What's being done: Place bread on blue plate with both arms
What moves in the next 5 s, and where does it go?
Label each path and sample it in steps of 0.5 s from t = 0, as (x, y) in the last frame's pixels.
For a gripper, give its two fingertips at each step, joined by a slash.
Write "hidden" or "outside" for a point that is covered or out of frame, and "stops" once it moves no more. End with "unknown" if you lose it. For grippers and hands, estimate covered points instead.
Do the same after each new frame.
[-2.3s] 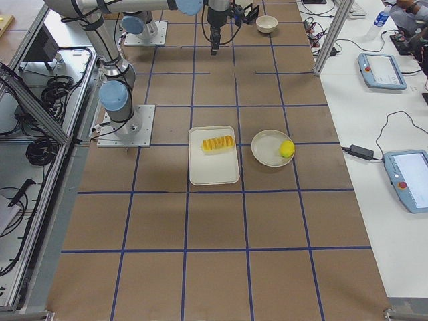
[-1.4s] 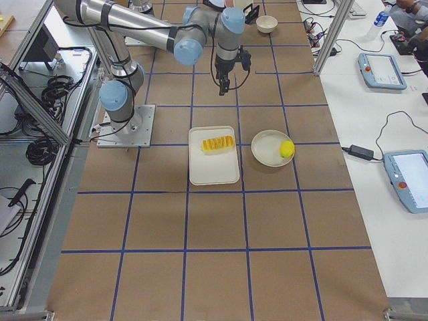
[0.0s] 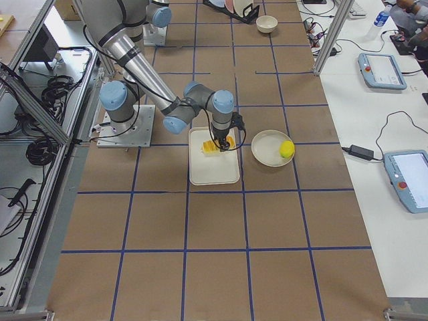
yellow striped bread: (218, 144) (217, 141) (211, 111) (204, 80) (200, 62) stops
blue plate: (218, 1) (218, 1) hidden hidden hidden hidden hidden hidden hidden hidden (236, 30)
robot's left gripper: outside outside outside outside outside outside outside outside outside outside (243, 24)/(243, 24)
robot's right gripper: (216, 139)/(223, 152) (217, 140)/(219, 144) (219, 113)/(220, 114) (209, 73)/(209, 75) (200, 60)/(200, 61) stops

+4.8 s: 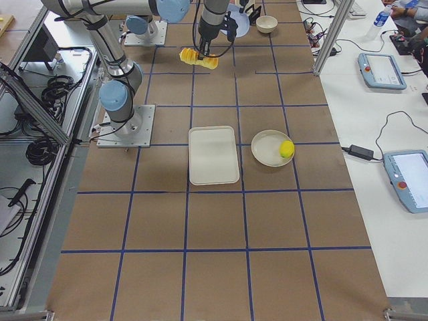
yellow striped bread: (199, 59) (199, 59) (199, 59) (199, 59) (205, 55) (211, 52) (225, 56) (238, 60) (243, 67) (243, 71) (243, 71)
blue plate: (235, 21) (238, 42) (240, 55) (241, 66) stops
robot's left gripper: (240, 13)/(240, 13) (246, 34)/(246, 34) (248, 48)/(248, 48) (252, 42)/(250, 45) (247, 13)/(244, 19) outside/(235, 3) outside outside outside outside outside
robot's right gripper: (200, 58)/(200, 59) (200, 58)/(200, 59) (200, 58)/(200, 60) (201, 58)/(201, 60) (202, 57)/(202, 59) (213, 51)/(213, 52) (231, 51)/(231, 52) (241, 58)/(241, 59) (242, 65)/(242, 66) (244, 60)/(246, 69) (244, 57)/(247, 70)

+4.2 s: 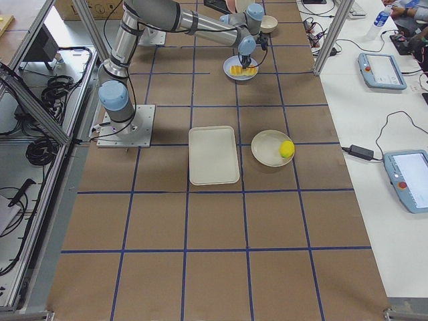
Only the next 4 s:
robot's right gripper: (243, 64)/(244, 68) (245, 58)/(248, 69) (238, 55)/(241, 69) (219, 50)/(222, 65) (212, 49)/(214, 65) stops

